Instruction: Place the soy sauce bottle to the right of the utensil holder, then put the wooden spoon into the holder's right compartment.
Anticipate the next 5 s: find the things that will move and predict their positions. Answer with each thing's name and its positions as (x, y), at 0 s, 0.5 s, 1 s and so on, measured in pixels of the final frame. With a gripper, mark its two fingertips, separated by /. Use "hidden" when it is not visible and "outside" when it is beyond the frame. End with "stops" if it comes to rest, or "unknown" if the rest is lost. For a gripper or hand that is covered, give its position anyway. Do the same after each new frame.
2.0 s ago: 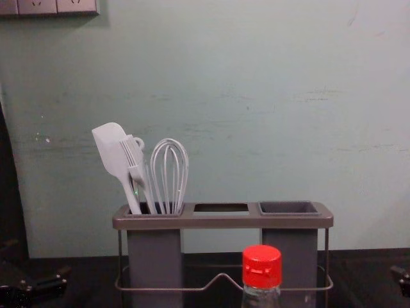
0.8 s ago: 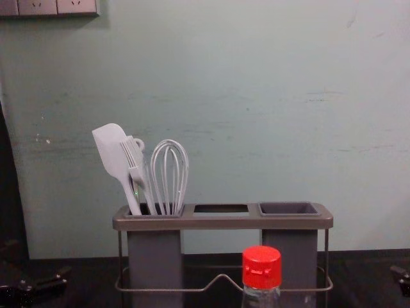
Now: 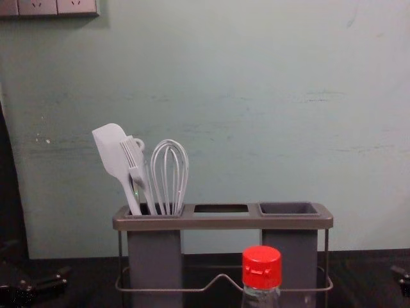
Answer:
soy sauce bottle with red cap: (261, 296) (261, 296) (261, 296) (261, 296) (261, 296) (261, 296) (261, 296) (261, 296) (262, 296) (295, 290) (377, 276)
right gripper: (394, 271)/(409, 245) (375, 283)/(394, 247) (355, 295)/(377, 249) (336, 307)/(361, 251) (302, 304)/(334, 254) (268, 301)/(306, 256) (234, 297)/(279, 259) (237, 293)/(275, 262) (244, 286)/(271, 264) (281, 272)/(306, 253) (369, 241)/(393, 225)

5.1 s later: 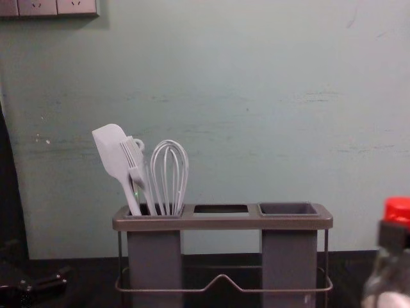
soy sauce bottle with red cap: (393, 273) (386, 262) (379, 252) (370, 244) (357, 246) (347, 249) (347, 253) (349, 253) (351, 254) (353, 256) (355, 256)
right gripper: (387, 235)/(409, 219) (378, 219)/(400, 207) (369, 204)/(390, 194) (359, 192)/(380, 185) (345, 196)/(365, 189) (333, 202)/(353, 195) (332, 208)/(353, 201) (334, 210)/(355, 203) (337, 212)/(358, 204) (340, 214)/(361, 206) (342, 215)/(363, 207)

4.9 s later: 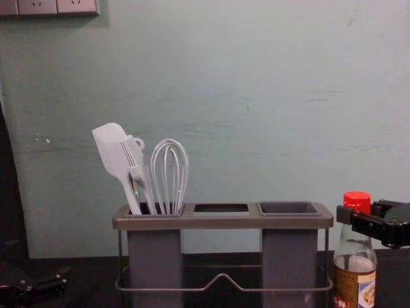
right gripper: (342, 214)/(363, 207) (342, 216)/(363, 208) (334, 218)/(372, 205) (346, 188)/(383, 171) (358, 158)/(395, 138) (361, 143)/(397, 118) (331, 183)/(363, 148) (328, 235)/(362, 214) (325, 287)/(362, 281) (318, 307)/(356, 307) outside

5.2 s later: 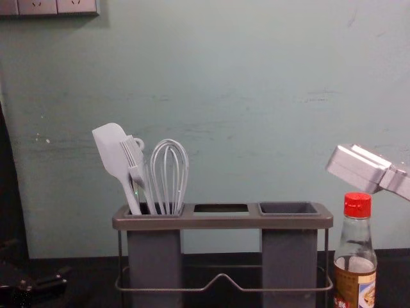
wooden spoon: hidden hidden hidden hidden hidden hidden hidden hidden (325, 301) (340, 271) (343, 205)
right gripper: outside outside outside outside outside outside outside outside (295, 297)/(324, 284) (292, 247)/(323, 217) (288, 160)/(322, 135)

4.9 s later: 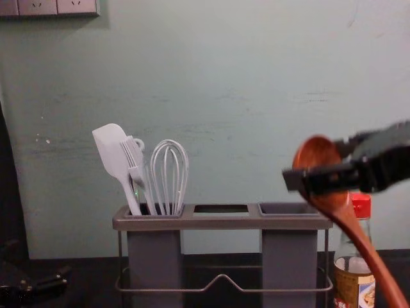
wooden spoon: (345, 221) (333, 138) (302, 89) (282, 92) (266, 109) (264, 133) (276, 153) (288, 186) (294, 210) (299, 215) (306, 217)
right gripper: (290, 180)/(323, 153) (280, 81)/(317, 60) (259, 35)/(294, 19) (242, 44)/(274, 29) (227, 64)/(257, 50) (226, 88)/(258, 72) (252, 105)/(289, 87) (267, 140)/(304, 121) (273, 164)/(310, 144) (272, 166)/(309, 143) (277, 159)/(322, 132)

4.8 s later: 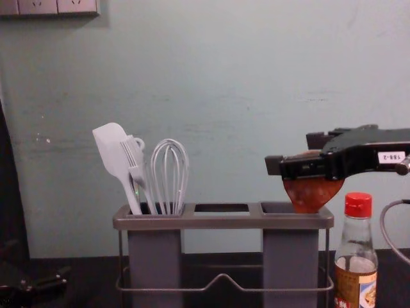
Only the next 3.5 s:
right gripper: (271, 165)/(311, 141) (297, 176)/(342, 148) (339, 226)/(380, 198) (372, 269)/(409, 241) (367, 288)/(409, 259) (367, 292)/(409, 263) stops

